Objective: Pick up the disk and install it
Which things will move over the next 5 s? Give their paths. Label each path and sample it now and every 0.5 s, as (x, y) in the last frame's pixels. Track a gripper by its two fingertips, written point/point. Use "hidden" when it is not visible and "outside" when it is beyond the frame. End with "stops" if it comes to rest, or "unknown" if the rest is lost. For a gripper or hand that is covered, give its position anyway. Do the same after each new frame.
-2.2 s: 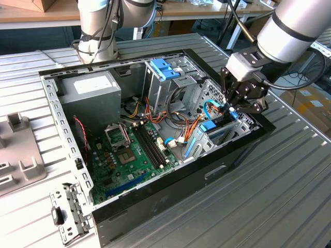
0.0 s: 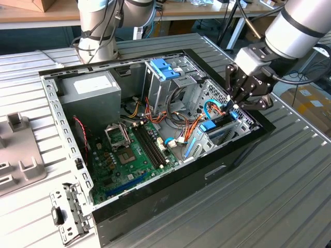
gripper: (231, 107)/(231, 107) (233, 105)/(233, 105) (235, 103)/(235, 103) (236, 102)/(236, 102) (236, 102)/(236, 102) (236, 102)/(236, 102) (236, 102)/(236, 102) (234, 99)/(239, 105) (232, 97)/(241, 107) (233, 96)/(241, 106) (233, 94)/(242, 104)

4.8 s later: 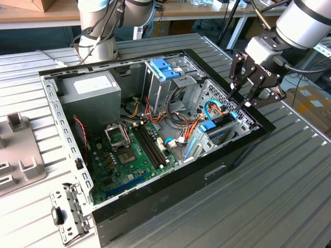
gripper: (233, 95)/(242, 105) (234, 92)/(243, 103) (235, 90)/(243, 101) (235, 88)/(244, 99) (236, 87)/(245, 97) (236, 86)/(245, 97) (236, 86)/(245, 96) (236, 86)/(245, 96) (235, 86)/(244, 96) (234, 86)/(242, 97) (232, 87)/(241, 98)

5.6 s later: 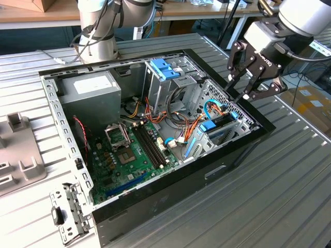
gripper: (230, 88)/(239, 99) (230, 88)/(239, 99) (229, 89)/(238, 100) (229, 89)/(237, 100) (228, 90)/(237, 101) (227, 91)/(236, 102) (226, 92)/(235, 103) (226, 93)/(235, 104) stops

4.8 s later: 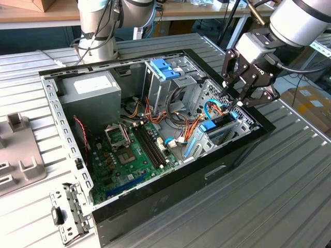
gripper: (225, 94)/(234, 105) (225, 95)/(233, 106) (225, 95)/(233, 106) (224, 96)/(233, 107) (224, 97)/(232, 108) (223, 99)/(232, 110) (223, 100)/(231, 111) (223, 100)/(231, 111) (226, 104)/(228, 107) (227, 106)/(228, 108) (227, 108)/(229, 110)

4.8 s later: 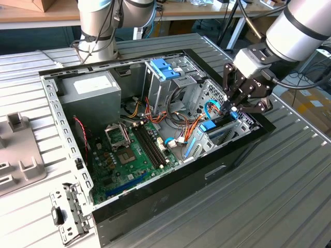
gripper: (227, 107)/(229, 109) (227, 108)/(228, 110) (226, 109)/(228, 112) (226, 110)/(227, 113) (226, 111)/(227, 113) (225, 111)/(227, 114) (225, 112)/(227, 114) (225, 112)/(227, 114) (224, 111)/(227, 116) (223, 110)/(228, 117) (225, 108)/(230, 114)

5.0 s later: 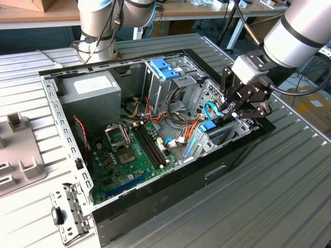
gripper: (225, 108)/(230, 114) (226, 106)/(231, 112) (227, 109)/(228, 110) (226, 111)/(227, 111) (226, 112)/(226, 112) (226, 112)/(226, 112) (227, 111)/(227, 111) (228, 108)/(228, 108) (230, 105)/(230, 105) (232, 102)/(233, 103) (234, 101)/(234, 101)

